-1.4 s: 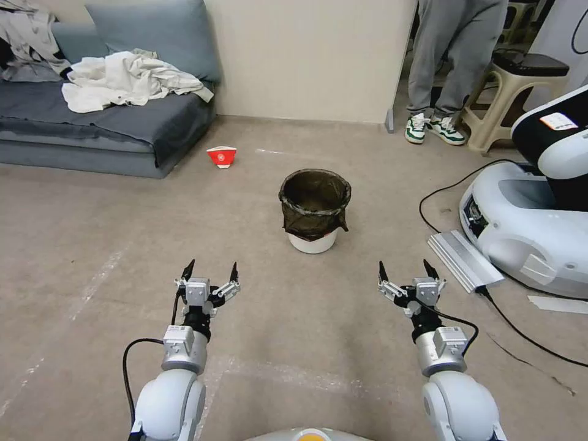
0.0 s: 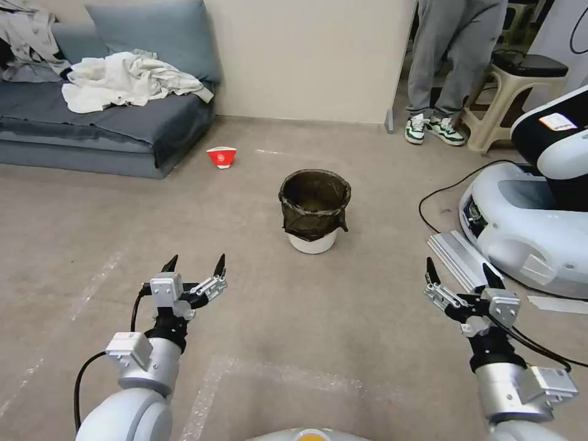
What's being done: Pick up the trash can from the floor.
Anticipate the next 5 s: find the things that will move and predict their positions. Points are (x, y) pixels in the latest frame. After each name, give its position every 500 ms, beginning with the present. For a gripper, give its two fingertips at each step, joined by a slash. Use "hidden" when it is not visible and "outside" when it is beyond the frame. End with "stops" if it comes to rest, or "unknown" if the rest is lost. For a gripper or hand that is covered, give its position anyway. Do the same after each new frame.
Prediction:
trash can with black liner: (314, 210) (314, 211) (314, 211) (314, 215) (315, 234) (316, 253) (318, 274) (319, 283) (321, 289) stops
left gripper: (177, 255)/(224, 254) (176, 255)/(223, 254) (175, 255)/(222, 254) (175, 255)/(221, 254) (175, 255)/(221, 254) (175, 255)/(221, 254) (175, 255)/(221, 254) (191, 253)/(235, 254) (209, 252)/(252, 255) (243, 262)/(281, 274) (259, 266)/(295, 278)
right gripper: (428, 257)/(483, 263) (424, 257)/(478, 262) (420, 256)/(473, 261) (417, 255)/(469, 260) (417, 255)/(469, 260) (417, 255)/(469, 260) (418, 255)/(469, 260) (419, 256)/(471, 261) (421, 257)/(473, 263) (424, 258)/(476, 264) (426, 258)/(479, 265)

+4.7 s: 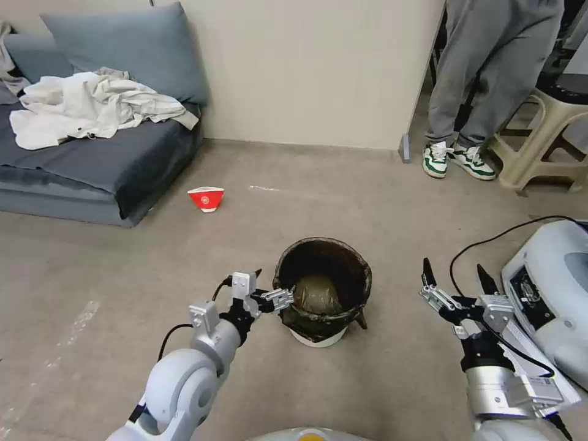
trash can with black liner: (322, 291) (322, 291) (322, 291) (322, 291) (322, 291) (321, 291) (321, 291) (323, 296) (319, 291) (313, 283) (307, 275)
left gripper: (261, 269)/(296, 286) (257, 264)/(295, 273) (262, 269)/(298, 276) (263, 274)/(299, 280) (265, 280)/(301, 285) (268, 284)/(300, 289) (277, 287)/(286, 289) (277, 286)/(281, 287) (271, 281)/(275, 281) (263, 274)/(268, 275) (256, 268)/(261, 269)

